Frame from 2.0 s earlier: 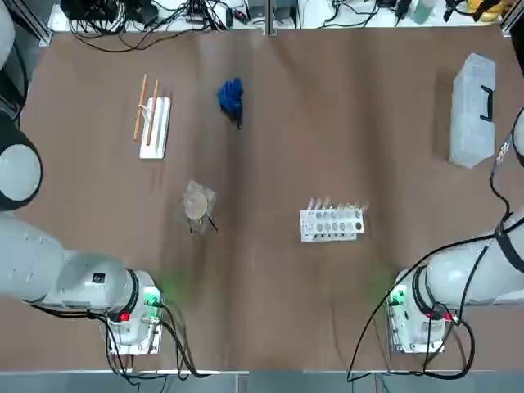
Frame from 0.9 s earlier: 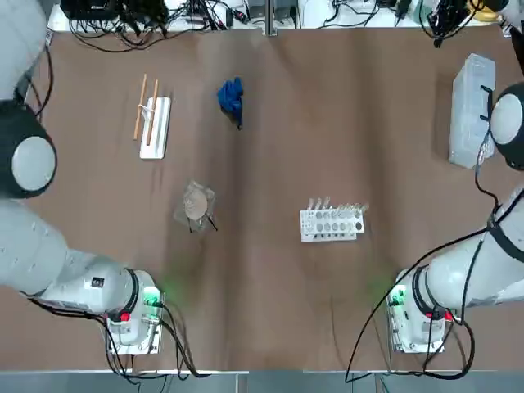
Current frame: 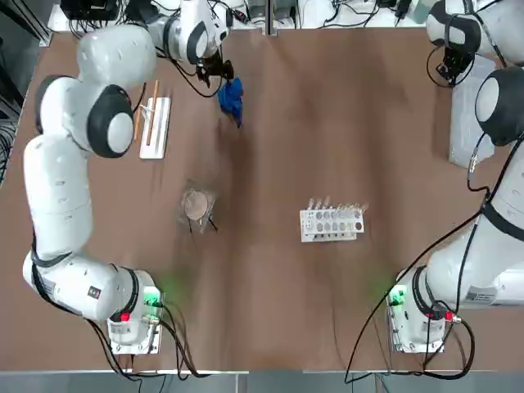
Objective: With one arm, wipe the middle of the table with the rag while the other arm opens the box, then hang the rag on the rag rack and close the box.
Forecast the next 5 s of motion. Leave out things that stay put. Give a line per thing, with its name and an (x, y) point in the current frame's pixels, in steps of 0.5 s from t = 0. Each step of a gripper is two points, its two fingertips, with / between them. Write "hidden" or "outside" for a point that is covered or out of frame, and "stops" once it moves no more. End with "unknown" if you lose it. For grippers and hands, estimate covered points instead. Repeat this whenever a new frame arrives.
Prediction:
blue rag: (231, 100) (231, 100) (235, 98) (242, 90) (285, 56) (314, 79) (305, 83) (288, 89) (287, 90) (307, 110) (317, 122)
clear plastic box with hinged lid: (473, 111) (473, 111) (473, 111) (474, 110) (485, 112) (490, 114) stops
left gripper: (209, 87)/(232, 85) (221, 92)/(240, 89) (232, 88)/(238, 86) (235, 74)/(241, 71) (274, 38)/(279, 35) (307, 65)/(311, 60) (298, 72)/(302, 67) (281, 78)/(284, 73) (278, 79)/(282, 74) (304, 101)/(307, 96) (313, 112)/(317, 107)
right gripper: (449, 85)/(454, 85) (449, 101)/(454, 101) (456, 110)/(461, 110) (467, 107)/(472, 107) (504, 107)/(508, 107) outside (487, 75)/(503, 73) (438, 22)/(467, 23) (444, 21)/(472, 25) stops

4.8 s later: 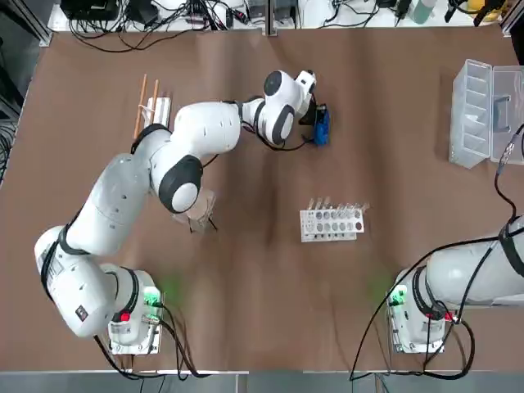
blue rag: (321, 126) (310, 115) (279, 101) (237, 87) (181, 79) (153, 82) (148, 90) (146, 96) (146, 97) (145, 97) (142, 106)
left gripper: (319, 119)/(323, 114) (305, 102)/(308, 97) (272, 85)/(276, 82) (229, 70)/(234, 68) (171, 61)/(176, 59) (142, 63)/(147, 62) (133, 72)/(138, 71) (130, 79)/(135, 78) (129, 84)/(141, 79) (128, 88)/(147, 79) (129, 90)/(148, 79)
right gripper: (447, 22)/(476, 25) (449, 21)/(477, 25) (449, 22)/(478, 25) (449, 23)/(479, 25) (449, 23)/(478, 26) (448, 24)/(478, 27) (448, 24)/(478, 27) (448, 25)/(477, 28) (448, 25)/(477, 28) (451, 30)/(471, 31) (486, 40)/(491, 39)

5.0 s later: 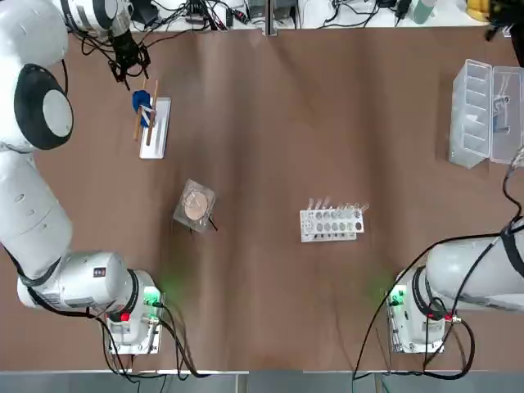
clear plastic box with hinged lid: (490, 114) (490, 114) (490, 114) (490, 114) (490, 114) (490, 114) (478, 111) (473, 110) stops
right gripper: (486, 40)/(491, 39) outside outside outside outside outside (491, 97)/(493, 102) (469, 84)/(472, 87) (466, 87)/(468, 90) (468, 69)/(470, 72) (471, 17)/(475, 20)

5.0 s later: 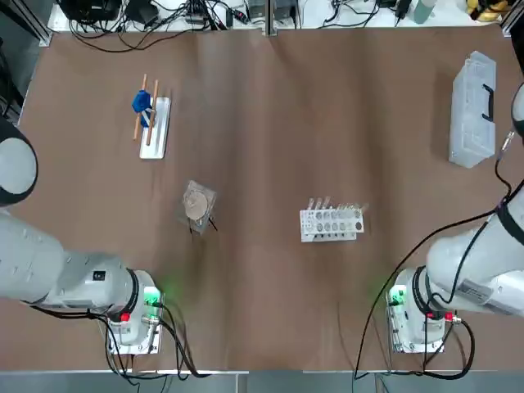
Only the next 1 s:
right gripper: (471, 17)/(475, 20) (461, 19)/(476, 21) (451, 20)/(477, 22)

